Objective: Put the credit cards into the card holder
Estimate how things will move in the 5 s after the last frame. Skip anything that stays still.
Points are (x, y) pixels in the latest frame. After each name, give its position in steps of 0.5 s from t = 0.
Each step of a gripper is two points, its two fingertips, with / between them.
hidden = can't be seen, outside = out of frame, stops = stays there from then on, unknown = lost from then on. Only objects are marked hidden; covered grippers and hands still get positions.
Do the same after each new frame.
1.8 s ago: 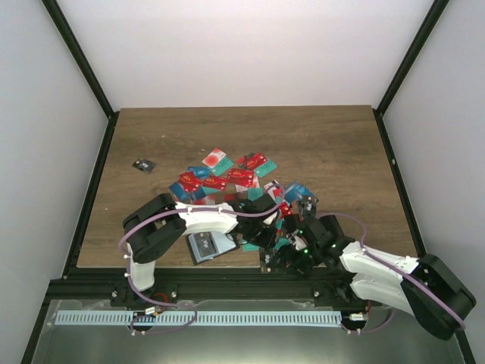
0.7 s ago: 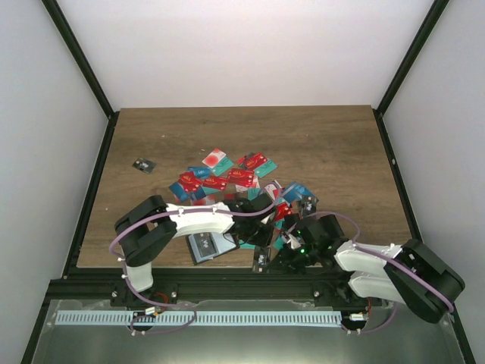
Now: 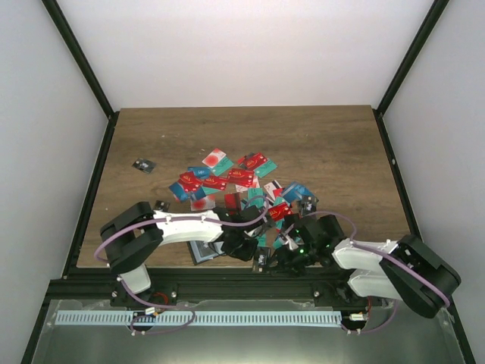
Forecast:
black VIP card: (261, 259) (263, 259) (259, 240) (249, 218) (243, 206) (243, 206) (242, 210) (230, 227) (208, 243) stops
robot's left gripper: (248, 257)/(251, 258) (257, 262)/(260, 263) (251, 249)/(257, 250) (233, 213)/(241, 213) (226, 213)/(231, 213) (234, 214)/(237, 214) (239, 215)/(240, 215) (222, 228)/(223, 228) (210, 244)/(211, 243) (206, 246)/(207, 246) (209, 243)/(210, 242)
robot's right gripper: (265, 268)/(273, 273) (264, 267)/(268, 270) (266, 259)/(266, 259) (247, 226)/(247, 226) (246, 223)/(246, 223) (247, 222)/(246, 222) (247, 224)/(247, 224) (242, 221)/(244, 221) (235, 227)/(238, 227) (229, 228)/(230, 228) (229, 230)/(231, 230)

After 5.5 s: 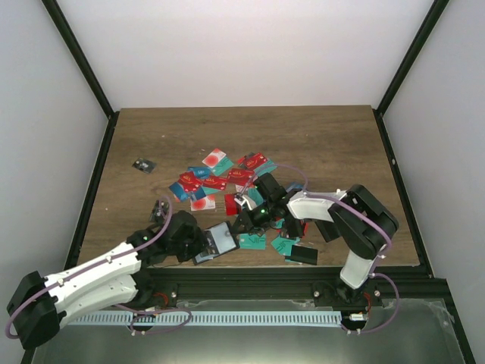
robot's right gripper: (231, 233)/(232, 233) (231, 233)/(233, 233) (236, 239)/(237, 239) (236, 239)/(237, 239) (236, 240)/(237, 240) (236, 240)/(237, 240) (236, 242)/(238, 242) (231, 240)/(235, 241) (228, 245)/(231, 246) stops

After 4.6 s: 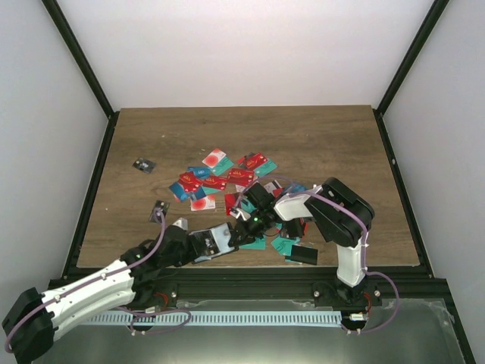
black VIP card: (207, 243) (210, 241) (209, 243) (212, 244) (214, 243) (215, 241) (216, 240) (219, 239) (223, 237) stops
robot's left gripper: (205, 246)/(205, 246) (209, 243)/(209, 243) (207, 248)/(208, 248) (212, 249)/(213, 249) (210, 248)/(211, 248) (213, 243)/(213, 243) (210, 242)/(210, 242) (217, 240)/(217, 240) (219, 239)/(219, 239) (222, 239)/(223, 238) (222, 238)/(224, 237)
robot's right gripper: (229, 246)/(230, 246) (229, 246)/(230, 246) (229, 246)/(230, 246) (229, 246)/(230, 246) (227, 244)/(231, 245) (229, 243)/(233, 243) (230, 242)/(234, 243) (234, 238)/(239, 238) (243, 234)/(244, 234) (238, 238)/(239, 238) (238, 238)/(239, 238)

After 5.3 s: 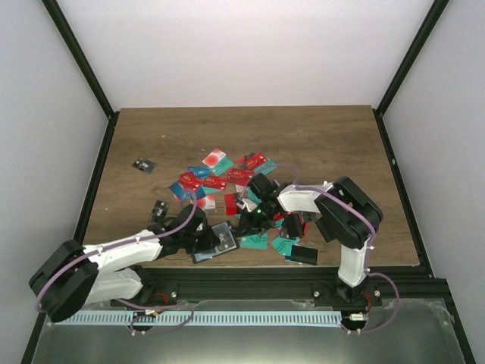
robot's left gripper: (216, 242)/(220, 241) (208, 245)/(217, 242) (188, 246)/(207, 239) (179, 260)/(191, 253) (182, 261)/(186, 258) (192, 254)/(196, 251) (196, 251)/(199, 249) (198, 243)/(201, 242) (205, 234)/(208, 233) (184, 230)/(198, 223) (180, 239)/(197, 228)
robot's right gripper: (236, 235)/(237, 236) (237, 228)/(238, 228) (237, 230)/(239, 230) (218, 240)/(219, 240) (214, 240)/(214, 240) (216, 242)/(216, 242) (216, 243)/(216, 243) (216, 243)/(216, 243) (210, 243)/(210, 243) (211, 237)/(211, 237) (213, 241)/(213, 241)

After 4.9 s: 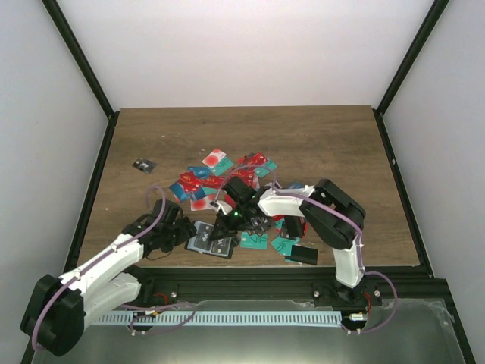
black card holder: (211, 240) (211, 240) (214, 239) (218, 238) stops
robot's left gripper: (178, 239)/(196, 229) (191, 231)/(206, 222) (198, 232)/(210, 224) (205, 237)/(215, 231) (214, 236)/(223, 233) (217, 235)/(226, 232) (217, 232)/(221, 231) (218, 236)/(221, 236) stops
robot's right gripper: (212, 239)/(212, 239) (212, 243)/(212, 243) (211, 243)/(212, 243) (212, 241)/(212, 241) (217, 230)/(217, 230) (231, 218)/(234, 218) (230, 222)/(235, 221) (231, 231)/(236, 232) (225, 228)/(231, 229) (222, 231)/(231, 235) (218, 226)/(229, 232)

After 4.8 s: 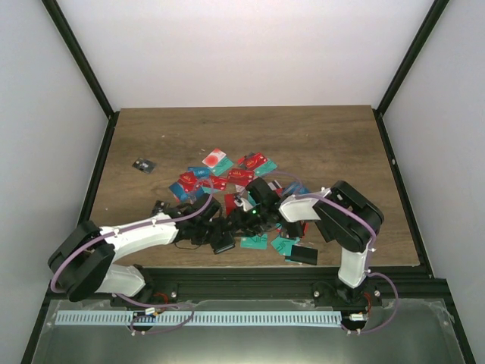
robot's right gripper: (221, 230)/(231, 234) (216, 215)/(228, 220) (235, 200)/(247, 203) (234, 211)/(246, 210) (218, 220)/(231, 217) (220, 224)/(233, 221) (219, 226)/(231, 221) (227, 221)/(234, 218) (231, 219)/(232, 218) stops

